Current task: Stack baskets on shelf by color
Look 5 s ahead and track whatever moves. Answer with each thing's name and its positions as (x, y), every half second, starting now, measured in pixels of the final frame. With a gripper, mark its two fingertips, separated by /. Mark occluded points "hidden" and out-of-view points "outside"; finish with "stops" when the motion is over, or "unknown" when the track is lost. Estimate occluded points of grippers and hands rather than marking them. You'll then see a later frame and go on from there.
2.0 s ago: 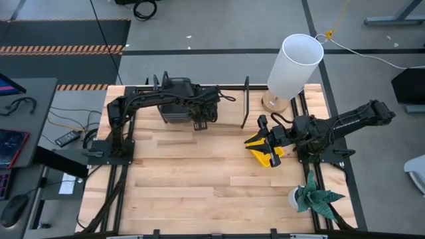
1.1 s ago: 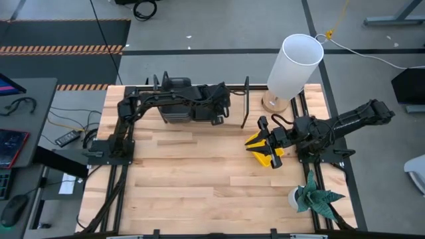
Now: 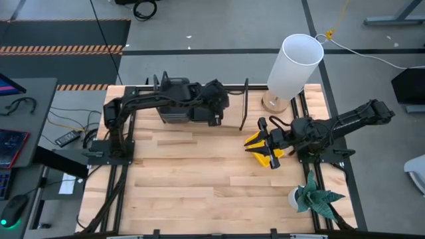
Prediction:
robot's left gripper: (223, 103)/(224, 108) (212, 123)/(212, 126) (204, 134)/(204, 138) (194, 132)/(194, 136) (189, 136)/(189, 140) (183, 137)/(183, 139) (177, 136)/(177, 137) (172, 135)/(172, 136) (172, 138)/(172, 138) (173, 142)/(173, 142) (174, 143)/(174, 144)
robot's right gripper: (245, 150)/(244, 146) (245, 154)/(244, 150) (247, 151)/(247, 148) (254, 155)/(253, 151) (263, 160)/(262, 154) (274, 164)/(271, 154) (274, 167)/(271, 158) (271, 169)/(268, 160) (271, 170)/(268, 162) (270, 168)/(269, 164) (268, 166)/(268, 165)

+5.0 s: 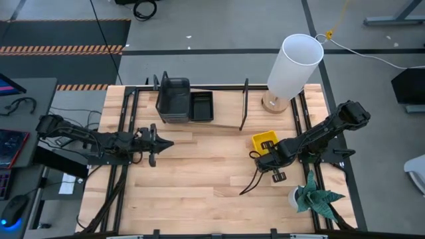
yellow basket: (268, 149) (262, 151) (254, 154) (241, 157) (229, 159) (227, 153) (221, 133) (220, 114) (223, 104) (227, 106) (227, 108)
robot's right gripper: (268, 166)/(268, 165) (264, 168)/(264, 168) (256, 170)/(256, 170) (241, 174)/(241, 174) (229, 177)/(229, 176) (226, 173)/(226, 173) (216, 152)/(216, 151) (215, 131)/(215, 130) (218, 116)/(218, 116) (223, 121)/(224, 120) (219, 125)/(219, 124)

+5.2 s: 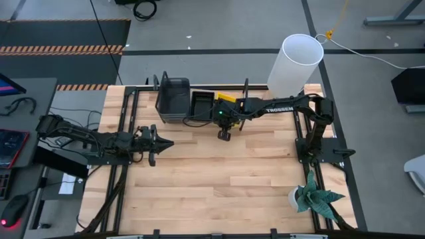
robot's right gripper: (218, 126)/(219, 125) (220, 124)/(220, 124) (224, 124)/(224, 123) (223, 125)/(224, 122) (221, 118)/(223, 114) (221, 112)/(222, 108) (226, 114)/(227, 110) (237, 118)/(238, 114) (246, 122)/(246, 119) (250, 128)/(251, 124) (252, 129)/(252, 125)

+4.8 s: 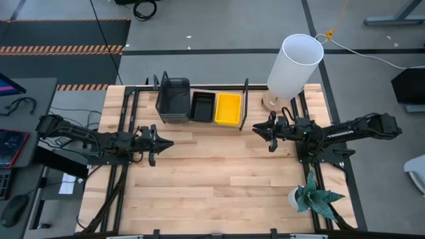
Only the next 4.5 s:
robot's left gripper: (174, 143)/(174, 143) (174, 142)/(174, 143) (174, 142)/(174, 144) (174, 142)/(174, 144) (173, 144)/(173, 145) (169, 149)/(169, 150) stops

